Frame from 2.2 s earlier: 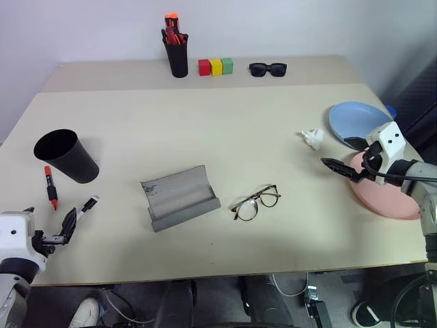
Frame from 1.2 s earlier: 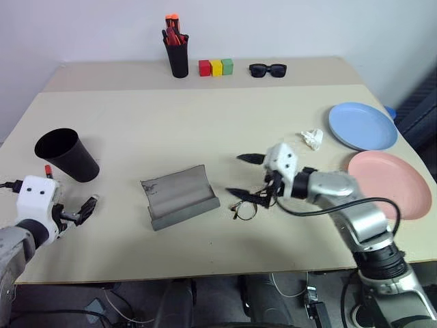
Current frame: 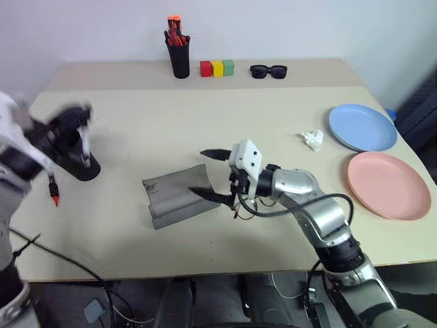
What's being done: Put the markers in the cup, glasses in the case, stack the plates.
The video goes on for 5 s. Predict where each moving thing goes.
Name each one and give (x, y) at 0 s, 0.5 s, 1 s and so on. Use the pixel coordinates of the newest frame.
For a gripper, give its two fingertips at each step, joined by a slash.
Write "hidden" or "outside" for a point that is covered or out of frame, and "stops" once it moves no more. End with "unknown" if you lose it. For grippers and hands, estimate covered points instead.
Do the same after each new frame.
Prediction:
black and white marker: (85, 141) (61, 122) (67, 138) (72, 154) stops
red and black marker: (51, 187) (51, 187) (51, 187) (51, 187) (38, 185) (27, 183) hidden (40, 116) (54, 130) stops
left gripper: (90, 109)/(83, 107) outside outside outside outside (18, 143)/(13, 145) (14, 94)/(10, 96) (39, 113)/(17, 117) (44, 113)/(22, 125) (47, 126)/(36, 133) (52, 135)/(42, 134)
right gripper: (188, 188)/(199, 152) (177, 172)/(193, 139) (172, 169)/(189, 137) (166, 166)/(185, 135) (168, 168)/(187, 137) stops

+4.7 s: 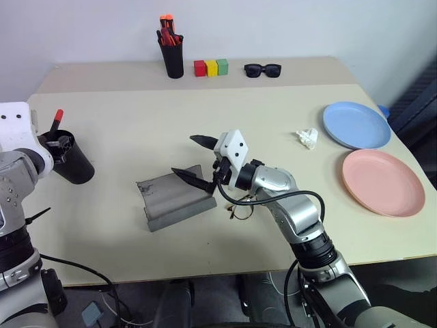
red and black marker: (52, 131) (58, 131) (54, 126) hidden (12, 92) (24, 98) (41, 118) (63, 144) hidden (72, 148) (72, 148)
gray glasses case: (180, 197) (180, 197) (180, 197) (180, 197) (180, 197) (180, 197) (180, 197) (180, 197) (180, 197) (182, 193) (191, 171)
left gripper: (49, 137)/(40, 136) (55, 134)/(44, 133) (54, 130)/(42, 128) (21, 94)/(14, 95) (19, 93)/(8, 95) (33, 103)/(22, 105) (42, 107)/(23, 110) (50, 107)/(15, 112) (122, 117)/(82, 103) (186, 213)/(177, 184) (189, 194)/(182, 176)
right gripper: (171, 168)/(190, 137) (171, 169)/(189, 138) (170, 169)/(189, 138) (170, 169)/(189, 138) (166, 158)/(186, 127) (163, 155)/(184, 124) (163, 155)/(184, 123) (163, 155)/(184, 123) (187, 162)/(203, 129) (239, 190)/(246, 155) (245, 194)/(251, 160)

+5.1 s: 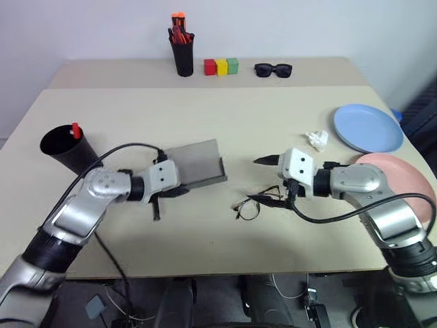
gray glasses case: (193, 166) (203, 170) stops
round-framed eyeglasses: (256, 203) (256, 203) (258, 195) (257, 194) (257, 193) (251, 190) (194, 156) (199, 165) (199, 173) stops
left gripper: (190, 190)/(183, 174) (206, 186)/(202, 167) (188, 193)/(179, 175) (179, 197)/(168, 181) (192, 204)/(182, 187) (188, 204)/(177, 188) (156, 198)/(141, 185) (152, 193)/(136, 181) (157, 158)/(147, 151) (163, 140)/(157, 136) (167, 139)/(162, 136)
right gripper: (247, 195)/(253, 161) (255, 204)/(255, 169) (258, 199)/(258, 187) (257, 195)/(255, 188) (259, 197)/(249, 176) (251, 187)/(250, 183) (199, 152)/(198, 148) (203, 169)/(203, 162) (195, 173)/(202, 143) (200, 172)/(208, 144) (203, 174)/(207, 156)

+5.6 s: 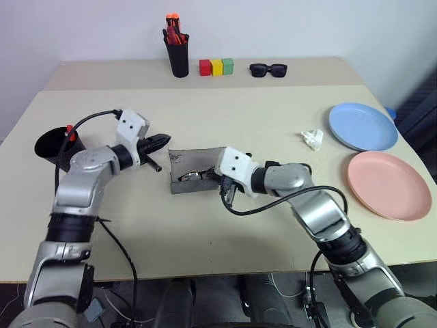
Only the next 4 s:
gray glasses case: (201, 171) (201, 176) (200, 181) (199, 187) stops
blue plate: (362, 126) (361, 126) (361, 126) (360, 125) (364, 119) (372, 119) (379, 139) (389, 170) (395, 188)
left gripper: (171, 138)/(167, 135) (183, 143)/(179, 141) (190, 155)/(186, 153) (197, 167)/(193, 165) (199, 164)/(195, 162) (201, 160)/(197, 158) (198, 161)/(194, 158) (192, 165)/(188, 163) (187, 167)/(183, 165)
right gripper: (206, 176)/(207, 171) (247, 166)/(250, 160) (295, 158)/(300, 149) (343, 150)/(350, 138) (347, 142)/(351, 134) (357, 146)/(361, 137) (347, 148)/(355, 139) (321, 146)/(337, 138) (306, 144)/(323, 138)

